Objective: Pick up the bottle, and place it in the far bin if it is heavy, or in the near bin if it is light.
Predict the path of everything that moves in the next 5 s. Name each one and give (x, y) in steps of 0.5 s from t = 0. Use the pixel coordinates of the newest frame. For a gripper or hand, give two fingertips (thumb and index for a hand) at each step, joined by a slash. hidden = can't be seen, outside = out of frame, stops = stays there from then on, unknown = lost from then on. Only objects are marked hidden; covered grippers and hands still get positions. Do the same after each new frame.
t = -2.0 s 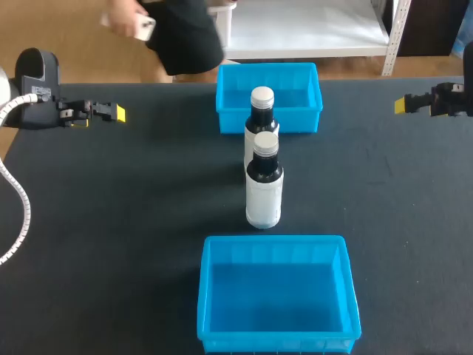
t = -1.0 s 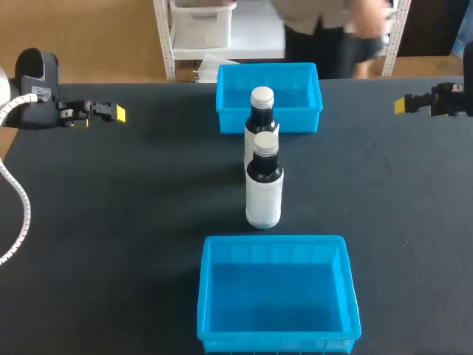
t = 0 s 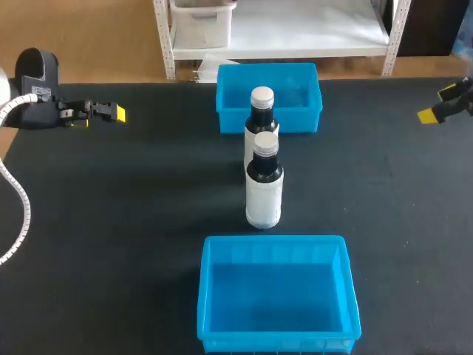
robot's right gripper: (421, 118)/(441, 99) (438, 125)/(440, 100) (441, 122)/(435, 103) (426, 139)/(417, 115) (419, 148)/(413, 121) (393, 155)/(391, 124) (361, 172)/(352, 138) (327, 170)/(318, 137) (300, 170)/(293, 139) (283, 176)/(276, 145) (269, 177)/(264, 147)

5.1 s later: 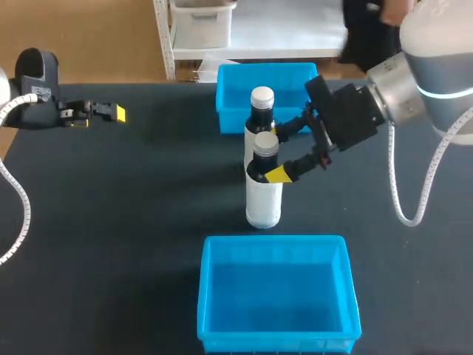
dark bottle with white label: (265, 183) (265, 183) (265, 183) (265, 184) (269, 180) (287, 158) (294, 150) (290, 165) (278, 199) (262, 227) (253, 256)
human hand: (382, 18)/(390, 24) (304, 30)/(312, 35) (127, 22)/(133, 29) outside (68, 9)/(67, 15) outside outside outside outside outside outside
robot's right gripper: (267, 178)/(262, 147) (263, 181)/(256, 149) (260, 172)/(255, 150) (259, 171)/(255, 155) (260, 168)/(257, 154) (284, 140)/(280, 124) (289, 132)/(284, 114) (286, 141)/(280, 120) (276, 184)/(265, 163) (261, 212)/(248, 192) (252, 243)/(235, 224)

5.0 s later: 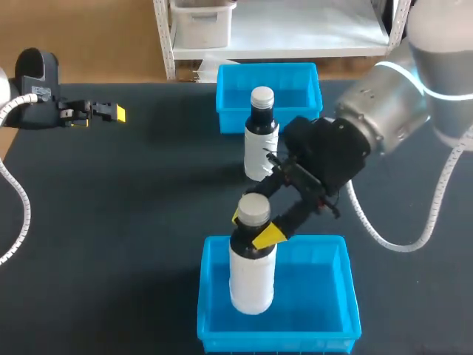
robot's right gripper: (252, 243)/(235, 224) (249, 254)/(230, 237) (248, 247)/(228, 232) (250, 245)/(231, 229) (252, 247)/(233, 231) (253, 249)/(234, 233) (263, 259)/(227, 227) (284, 240)/(251, 205) (323, 198)/(303, 162) (335, 188)/(314, 156) (333, 186)/(312, 155)

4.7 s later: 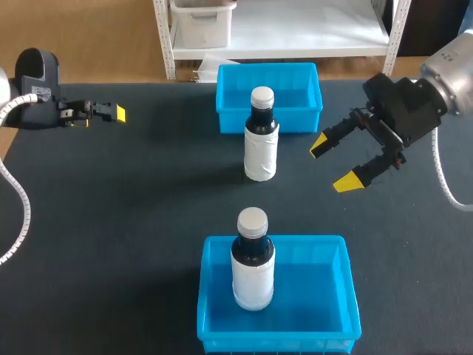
dark bottle with white label: (262, 137) (262, 137) (262, 137) (262, 137) (262, 137) (262, 137) (262, 137) (262, 135) (262, 135) (277, 125) (306, 116)
human hand: outside outside outside outside (75, 22)/(63, 38) (156, 22)/(144, 40) (273, 35)/(259, 52) outside outside outside outside
robot's right gripper: (334, 187)/(313, 155) (331, 177)/(314, 145) (313, 164)/(306, 129) (298, 143)/(296, 111) (280, 126)/(278, 96) (267, 126)/(267, 96) (257, 126)/(256, 97) (254, 122)/(254, 105) (254, 122)/(253, 109) (266, 110)/(266, 96) (304, 94)/(302, 78)

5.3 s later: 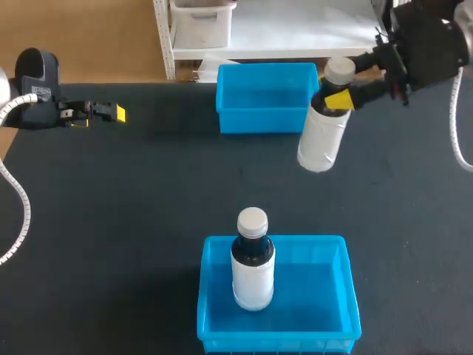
dark bottle with white label: (327, 118) (350, 148) (345, 192) (329, 227) (316, 246) (310, 252) stops
robot's right gripper: (325, 101)/(321, 84) (351, 133)/(343, 112) (350, 180)/(340, 157) (330, 219)/(319, 196) (316, 236)/(306, 214) (308, 242)/(299, 221) (305, 242)/(296, 221) (304, 244)/(295, 223) (304, 247)/(295, 225) (307, 257)/(292, 219) (325, 244)/(308, 198)

